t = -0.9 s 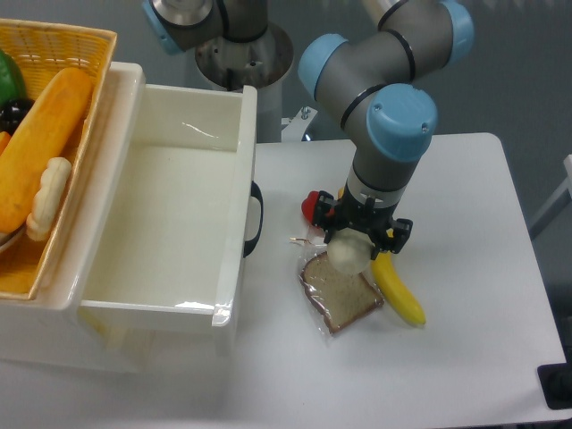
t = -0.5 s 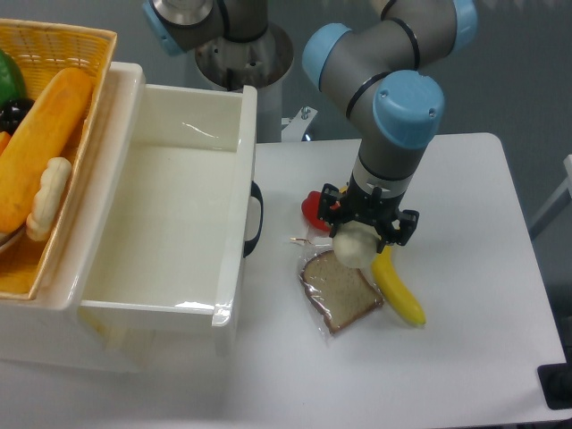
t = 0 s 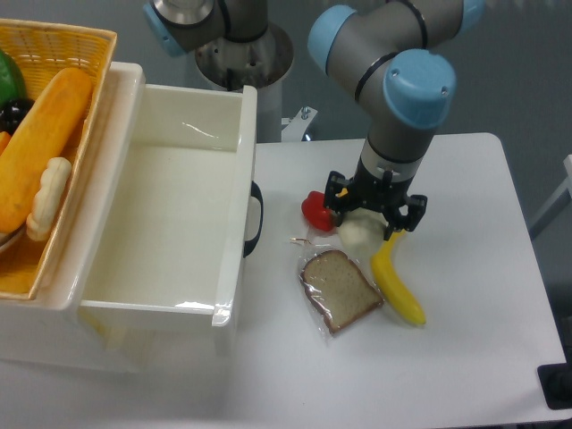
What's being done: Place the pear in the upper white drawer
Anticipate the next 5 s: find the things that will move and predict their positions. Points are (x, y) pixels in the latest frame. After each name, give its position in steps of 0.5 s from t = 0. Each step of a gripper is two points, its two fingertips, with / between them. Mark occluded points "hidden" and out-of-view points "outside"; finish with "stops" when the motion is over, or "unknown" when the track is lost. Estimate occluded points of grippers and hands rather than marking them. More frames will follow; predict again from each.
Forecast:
pale pear: (361, 231) (362, 197) (330, 171) (298, 146) (264, 128) (224, 138) (220, 163) (215, 189) (213, 203) stops
gripper: (377, 239)/(346, 230) (374, 206)/(343, 197) (368, 167)/(336, 159) (334, 145)/(301, 135) (283, 133)/(249, 121) (243, 144)/(208, 132) (223, 160)/(182, 144) (218, 169)/(167, 147) (220, 167)/(165, 144) (247, 176)/(187, 153) unknown

